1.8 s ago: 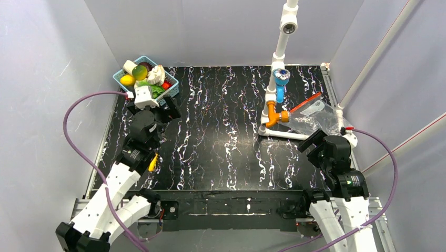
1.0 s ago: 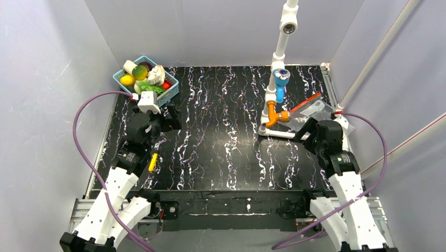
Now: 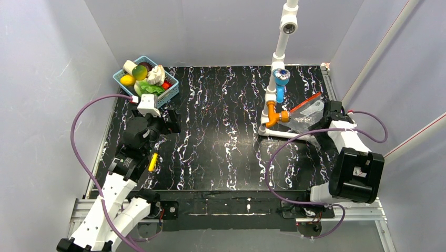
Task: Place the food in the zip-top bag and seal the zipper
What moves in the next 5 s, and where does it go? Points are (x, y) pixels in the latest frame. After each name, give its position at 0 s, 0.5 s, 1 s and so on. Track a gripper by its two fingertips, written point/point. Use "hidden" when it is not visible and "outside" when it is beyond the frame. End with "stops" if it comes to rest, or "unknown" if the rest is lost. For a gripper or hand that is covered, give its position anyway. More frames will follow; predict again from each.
clear zip-top bag with orange zipper: (311, 118) (304, 121) (293, 134) (269, 149) (227, 166) (210, 168) (213, 163) stops
robot's left gripper: (158, 112)/(180, 114) (158, 112)/(180, 114) (160, 113)/(182, 116) (168, 124)/(188, 124) (184, 164)/(198, 159) (175, 171)/(189, 165) (179, 161)/(187, 158) (182, 152)/(190, 150) (188, 148)/(191, 148) (186, 153)/(191, 153) (192, 154)/(193, 154)
robot's right gripper: (313, 135)/(322, 148) (319, 142)/(319, 142) (308, 149)/(308, 149) (275, 169)/(275, 169) (240, 175)/(240, 175) (232, 163)/(232, 163) stops

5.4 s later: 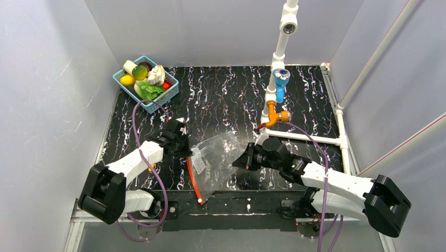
clear zip-top bag with orange zipper: (213, 164) (212, 165) (211, 164) (201, 160) (197, 157) (201, 163) (203, 166) (205, 164) (209, 155) stops
robot's left gripper: (192, 154)/(192, 154) (189, 142)/(189, 142) (186, 152)/(186, 152) (176, 149)/(176, 149) (176, 145)/(176, 145) (181, 147)/(181, 147) (183, 148)/(183, 148) (180, 152)/(190, 141) (176, 157)/(189, 149) (189, 159)/(199, 152) (193, 163)/(196, 161)
robot's right gripper: (233, 163)/(233, 163) (237, 170)/(245, 168) (233, 167)/(247, 157) (233, 172)/(248, 162) (217, 168)/(234, 156) (191, 166)/(203, 154) (192, 168)/(197, 163) (197, 164)/(197, 164) (204, 153)/(204, 153) (202, 156)/(202, 156) (209, 150)/(209, 150)

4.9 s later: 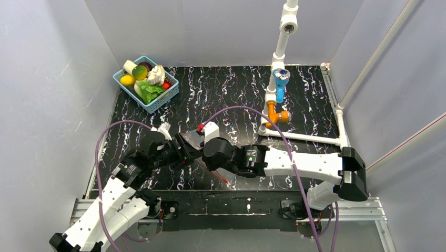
clear zip-top bag with orange zipper: (209, 155) (208, 150) (208, 143) (212, 145) (219, 139) (220, 141) (220, 142) (220, 141) (223, 143) (227, 139) (229, 139)
robot's left gripper: (194, 160)/(202, 156) (193, 162)/(193, 162) (193, 158)/(193, 158) (190, 159)/(199, 155) (191, 153)/(208, 147) (195, 155)/(209, 150) (204, 159)/(210, 157) (199, 157)/(203, 156) (190, 153)/(208, 150) (161, 135)/(182, 129) (145, 100)/(163, 91)
robot's right gripper: (203, 157)/(203, 157) (216, 144)/(216, 144) (223, 128)/(223, 128) (224, 139)/(224, 139) (226, 135)/(226, 135) (223, 139)/(223, 139) (223, 133)/(223, 133) (232, 130)/(232, 130) (228, 135)/(228, 135) stops

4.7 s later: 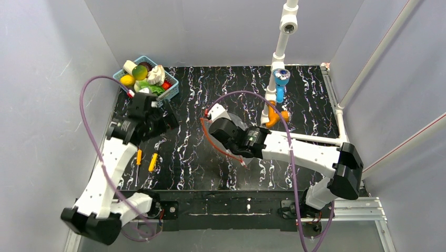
clear zip-top bag with orange zipper: (227, 139) (230, 139) (229, 139) (229, 139) (228, 139) (228, 139) (228, 138) (225, 133) (220, 132) (218, 136) (217, 141)
white oyster mushroom cluster: (156, 75) (156, 75) (157, 75) (157, 74) (157, 74) (156, 74) (155, 73) (147, 64) (171, 102) (179, 115) (184, 124)
green and yellow mango: (140, 72) hidden (140, 72) (140, 72) (140, 72) hidden hidden hidden (155, 73) stops
robot's left gripper: (156, 132)/(177, 125) (146, 97)/(164, 88) (149, 86)/(157, 73) (157, 89)/(156, 79) (154, 86)/(153, 75) (156, 86)/(154, 77) (155, 82)/(155, 80) (147, 66)/(147, 66) (154, 89)/(154, 89) (174, 124)/(174, 124) (181, 135)/(181, 135)
robot's right gripper: (227, 134)/(227, 134) (230, 134)/(230, 134) (229, 134)/(229, 134) (229, 134)/(229, 134) (228, 134)/(228, 134) (227, 136)/(227, 136) (227, 134)/(227, 134) (226, 134)/(226, 134) (219, 126)/(219, 126) (211, 133)/(211, 133) (201, 133)/(201, 133)

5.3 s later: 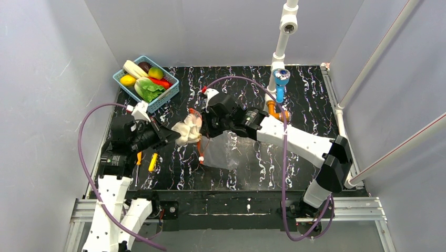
clear zip-top bag with orange zipper: (217, 143) (209, 145) (200, 148) (204, 147) (208, 146) (210, 147) (210, 149) (208, 151) (207, 153) (213, 155) (217, 151)
white oyster mushroom cluster: (187, 130) (183, 135) (180, 140) (184, 141) (186, 140) (187, 141) (189, 143) (190, 146) (191, 148) (195, 150) (198, 147)
robot's left gripper: (179, 135)/(179, 135) (176, 140)/(176, 140) (176, 138)/(176, 138) (180, 140)/(180, 140) (181, 136)/(181, 136) (184, 138)/(184, 138) (187, 145)/(187, 145) (188, 144)/(188, 144) (188, 143)/(188, 143) (180, 144)/(187, 137) (173, 152)/(183, 146)
robot's right gripper: (200, 133)/(200, 133) (193, 130)/(193, 130) (192, 142)/(192, 142) (187, 140)/(187, 140) (184, 142)/(184, 142) (188, 144)/(188, 144) (195, 150)/(195, 150) (192, 159)/(201, 149) (188, 152)/(195, 144) (199, 150)/(199, 150) (204, 144)/(204, 144)

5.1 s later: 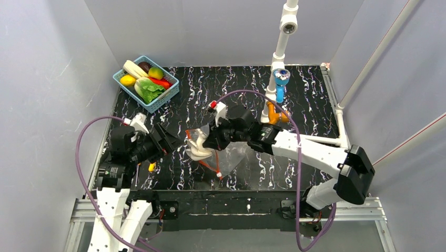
clear zip-top bag with orange zipper: (217, 150) (216, 156) (215, 158) (210, 158) (202, 159) (195, 159) (189, 160) (187, 161) (189, 162) (193, 160) (197, 129)
white oyster mushroom cluster: (199, 147) (198, 149) (197, 151) (197, 152) (197, 153) (197, 155) (197, 156) (194, 159) (195, 160) (201, 159) (210, 141)
robot's left gripper: (170, 149)/(183, 143) (180, 150)/(187, 146) (183, 148)/(187, 146) (184, 151)/(184, 151) (182, 153)/(182, 153) (185, 150)/(185, 150) (185, 154)/(185, 154) (183, 157)/(183, 157) (183, 158)/(183, 158) (186, 152)/(186, 152) (200, 137)/(200, 137)
robot's right gripper: (204, 144)/(204, 144) (204, 148)/(205, 148) (203, 149)/(203, 149) (202, 147)/(202, 147) (204, 147)/(211, 143) (207, 156)/(219, 145) (206, 157)/(216, 150) (200, 159)/(209, 150) (195, 156)/(200, 150) (194, 156)/(194, 156) (202, 144)/(202, 144)

